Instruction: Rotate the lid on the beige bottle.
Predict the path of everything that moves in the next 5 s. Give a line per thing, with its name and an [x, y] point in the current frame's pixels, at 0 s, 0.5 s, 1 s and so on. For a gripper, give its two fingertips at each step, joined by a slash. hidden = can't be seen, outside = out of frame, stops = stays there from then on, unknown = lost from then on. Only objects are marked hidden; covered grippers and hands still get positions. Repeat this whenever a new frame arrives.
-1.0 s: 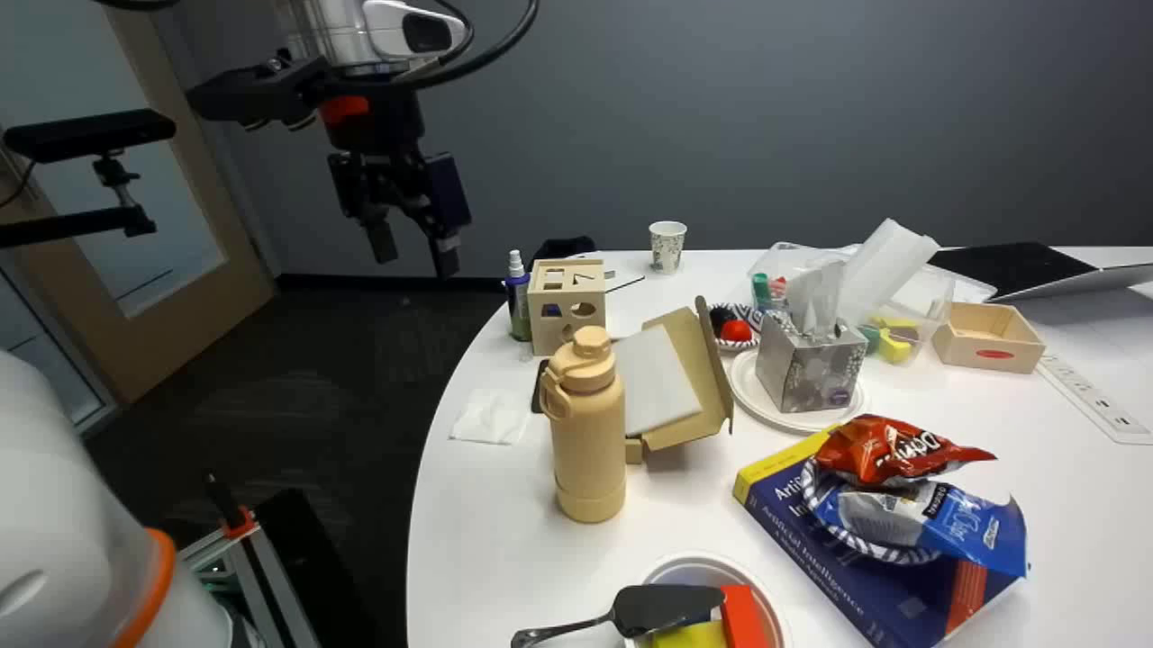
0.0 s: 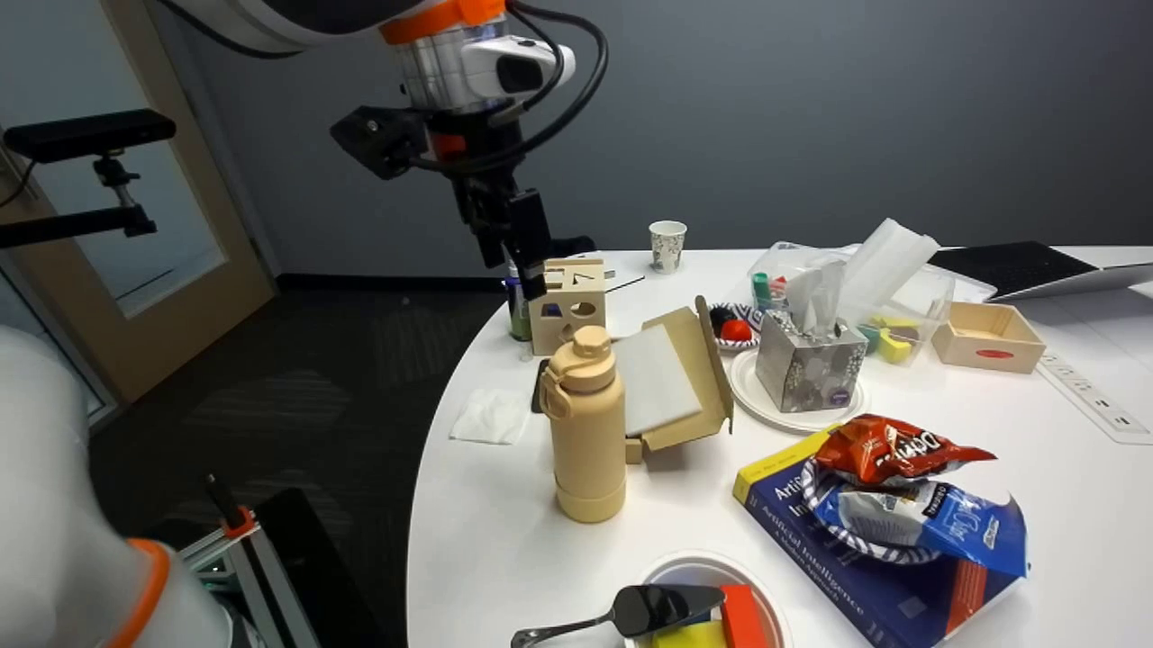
gripper: [538, 297]/[499, 268] [568, 333]/[538, 297] [578, 354]/[552, 313] [581, 361]/[558, 323] [587, 364]/[564, 326] [599, 365]/[579, 329] [599, 359]/[587, 338] [599, 359]/[586, 338] stops

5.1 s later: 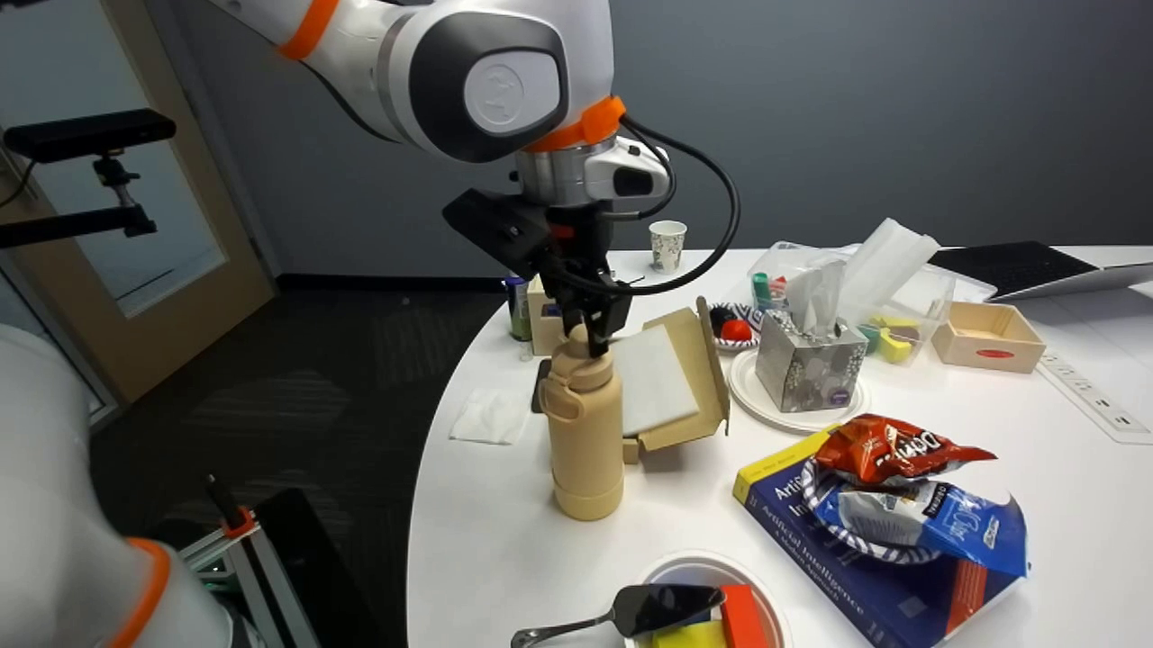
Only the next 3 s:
gripper: [599, 354]/[577, 337] [596, 354]/[570, 339] [592, 354]/[563, 341] [589, 356]/[556, 346] [589, 355]/[553, 348] [589, 355]/[551, 350] [591, 364]/[536, 356]

